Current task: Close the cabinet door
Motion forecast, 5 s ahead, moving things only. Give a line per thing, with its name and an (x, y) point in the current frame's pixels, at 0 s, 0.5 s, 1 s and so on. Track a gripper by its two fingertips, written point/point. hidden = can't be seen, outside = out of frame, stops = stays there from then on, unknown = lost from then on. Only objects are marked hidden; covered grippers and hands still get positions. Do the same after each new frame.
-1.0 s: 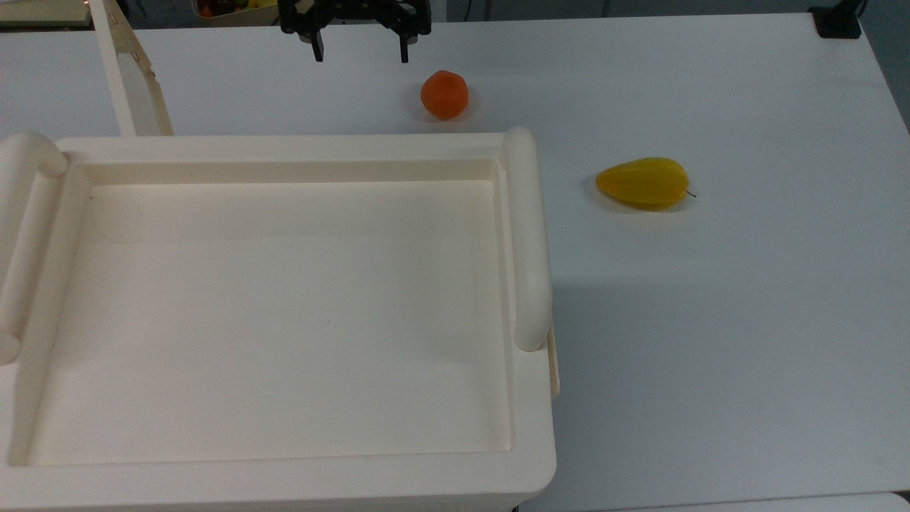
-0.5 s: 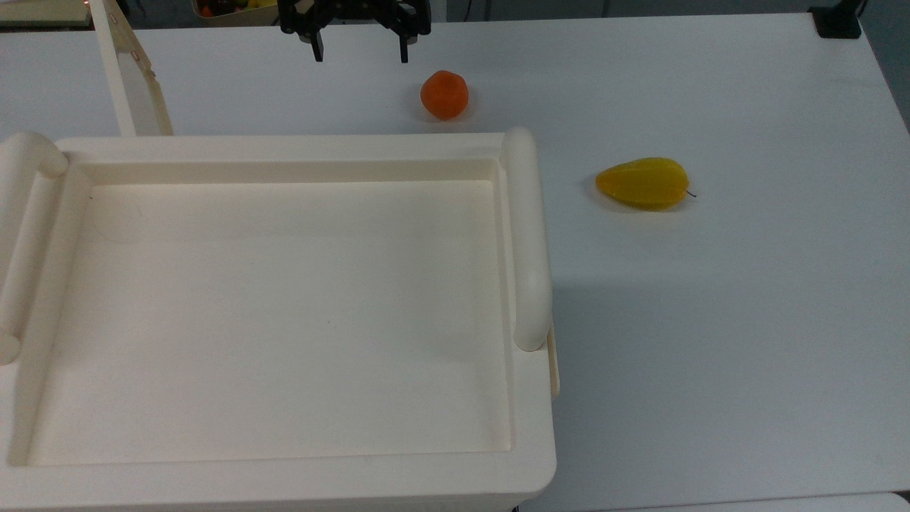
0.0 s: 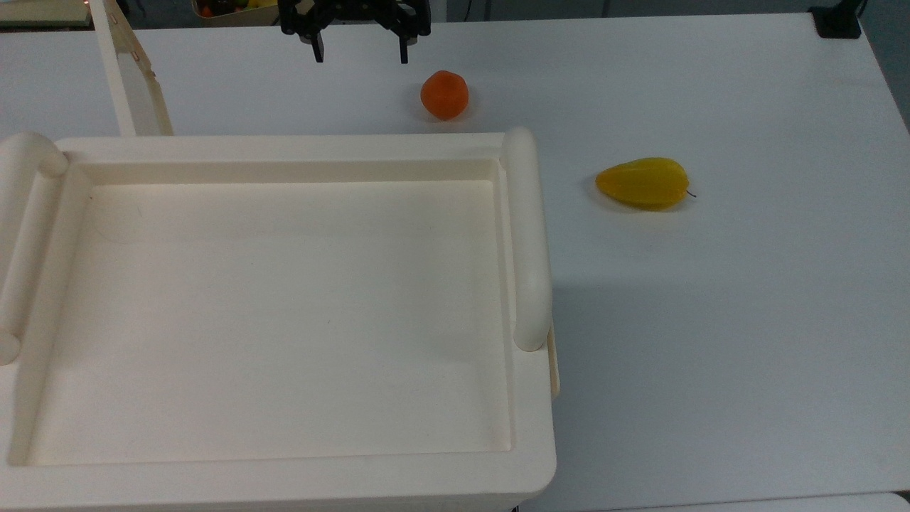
cream cabinet door: (139, 97) (139, 97) (139, 97) (139, 97) (139, 97) (139, 97) (141, 97) (156, 95) (249, 100) hidden hidden
gripper: (326, 56)/(402, 57) (350, 64)/(380, 64) (364, 65)/(365, 65) (335, 51)/(336, 51) (241, 11)/(242, 11) (120, 11)/(121, 11) (74, 50)/(75, 50) (104, 64)/(104, 64) (214, 79)/(215, 79) (325, 123)/(326, 123) (345, 193)/(346, 193)

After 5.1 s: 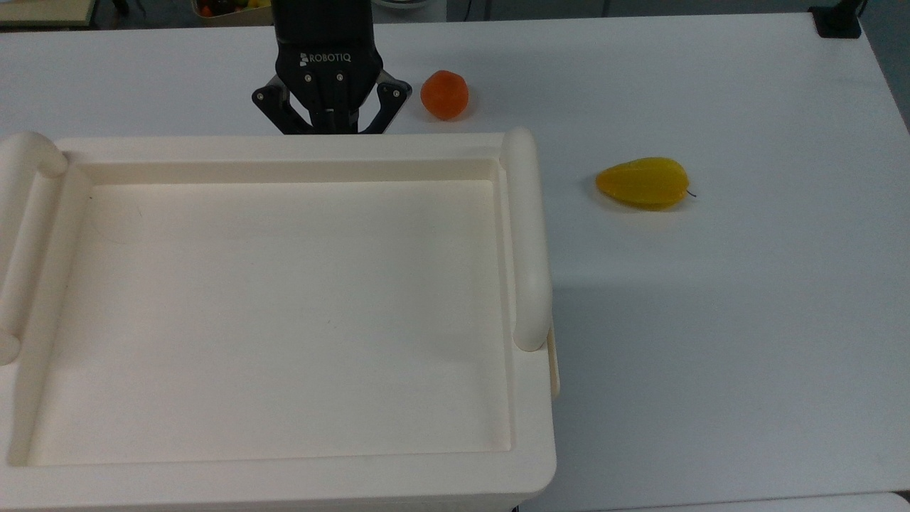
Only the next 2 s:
gripper: (344, 198)/(345, 198) (353, 192)/(354, 192) (354, 92)/(355, 92) (354, 68)/(362, 68) (319, 57)/(388, 61)

